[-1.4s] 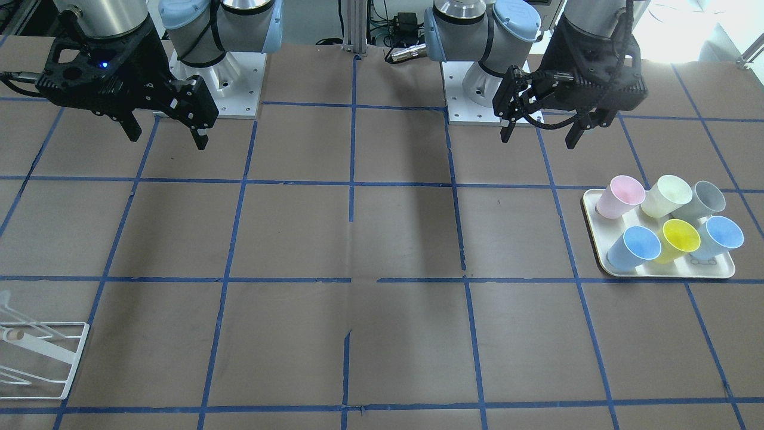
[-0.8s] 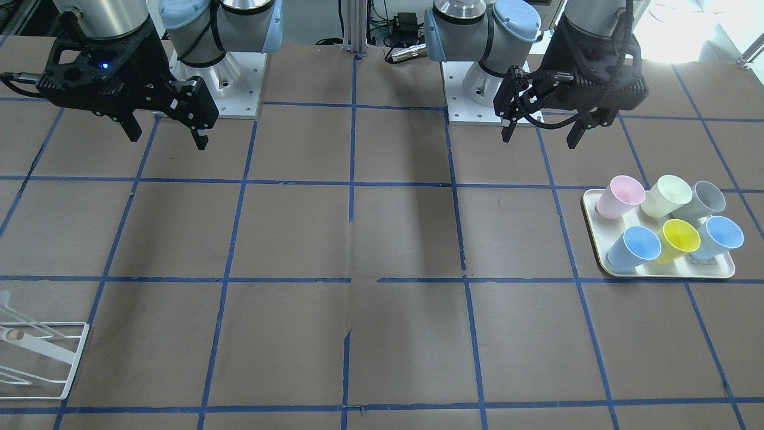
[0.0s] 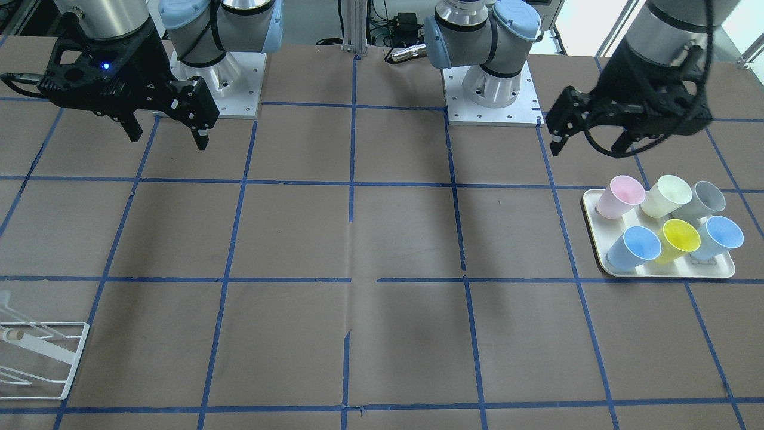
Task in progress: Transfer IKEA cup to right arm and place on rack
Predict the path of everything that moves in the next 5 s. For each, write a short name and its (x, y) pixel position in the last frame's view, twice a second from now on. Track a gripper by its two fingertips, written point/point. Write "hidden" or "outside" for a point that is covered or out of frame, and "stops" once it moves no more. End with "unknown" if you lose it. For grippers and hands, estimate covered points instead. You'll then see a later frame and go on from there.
yellow cup: (677, 241) (677, 241) (677, 241) (677, 241) (677, 241) (677, 241) (677, 241) (676, 241) (674, 237) (668, 222) (662, 207)
robot's left gripper: (640, 164)/(585, 161) (703, 195)/(653, 182) (745, 229)/(699, 207) (737, 250)/(696, 228) (727, 256)/(687, 235) (717, 256)/(677, 236) (709, 255)/(675, 239) (699, 254)/(679, 244) (690, 250)/(689, 250) (702, 253)/(701, 252) (714, 229)/(713, 228)

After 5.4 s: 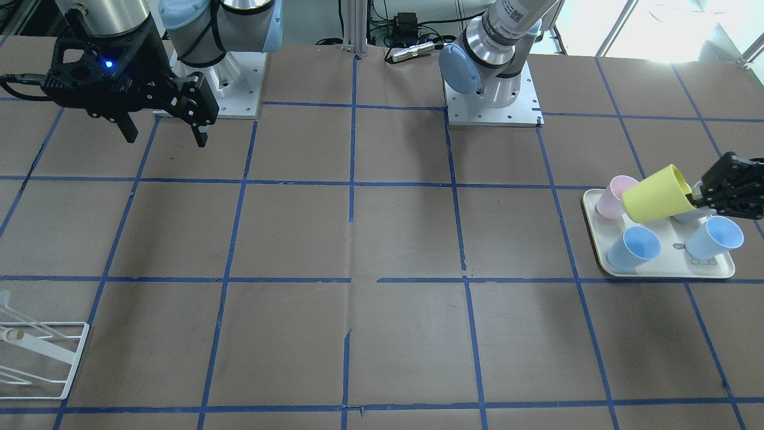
yellow cup: (658, 196) (551, 166) (444, 136) (375, 119) (341, 113) (307, 106) (291, 101) (280, 95) (269, 89) stops
robot's left gripper: (676, 207)/(676, 206) (557, 185)/(557, 184) (458, 147)/(458, 146) (379, 138)/(379, 137) (325, 129)/(325, 128) (313, 125)/(313, 124) (286, 109)/(286, 108) stops
robot's right gripper: (199, 142)/(136, 138) (203, 143)/(140, 139) (206, 142)/(144, 140) (198, 139)/(146, 140) (157, 128)/(135, 136) (163, 98)/(161, 115) (180, 88)/(188, 110) (197, 74)/(206, 101) (222, 70)/(227, 97) (238, 72)/(240, 97) (245, 69)/(245, 96)

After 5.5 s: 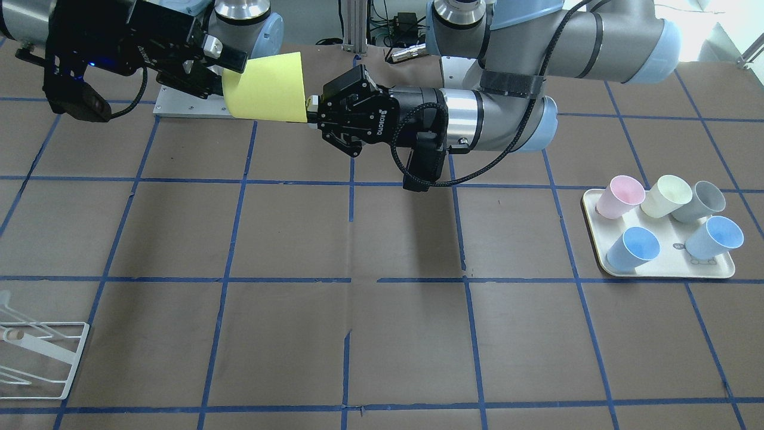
yellow cup: (266, 87) (266, 86) (266, 85) (266, 85) (258, 96) (228, 124) (179, 164) (113, 201) (47, 237) (9, 265) (0, 283)
robot's left gripper: (283, 111)/(283, 109) (282, 109)/(282, 107) (282, 110)/(282, 107) (286, 116)/(284, 92) (309, 115)/(308, 82) (345, 125)/(343, 89) (404, 146)/(396, 115) (483, 189)/(456, 171) (570, 192)/(513, 179) (555, 170)/(493, 163) (581, 160)/(521, 156)
robot's right gripper: (245, 65)/(246, 93) (247, 67)/(249, 93) (252, 70)/(253, 90) (252, 70)/(252, 90) (246, 78)/(245, 96) (227, 108)/(215, 121) (184, 146)/(156, 151) (130, 178)/(91, 179) (53, 228)/(6, 225) outside outside

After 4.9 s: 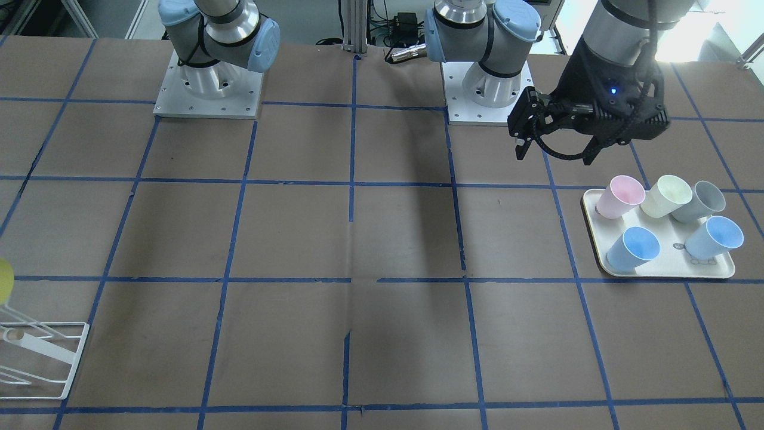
yellow cup: (0, 282) (1, 292) (2, 301) (12, 304) (22, 307) (32, 309) stops
robot's left gripper: (580, 162)/(520, 157) (584, 155)/(524, 153) (580, 156)/(521, 154) (580, 157)/(520, 155) (581, 156)/(521, 154) (581, 156)/(521, 154) (581, 156)/(521, 154) (582, 156)/(521, 153) (583, 156)/(522, 154) (577, 157)/(518, 157) (557, 155)/(501, 157)
robot's right gripper: outside outside outside outside outside outside (17, 202)/outside (25, 141)/outside (28, 113)/outside (47, 115)/outside (133, 138)/(63, 142)

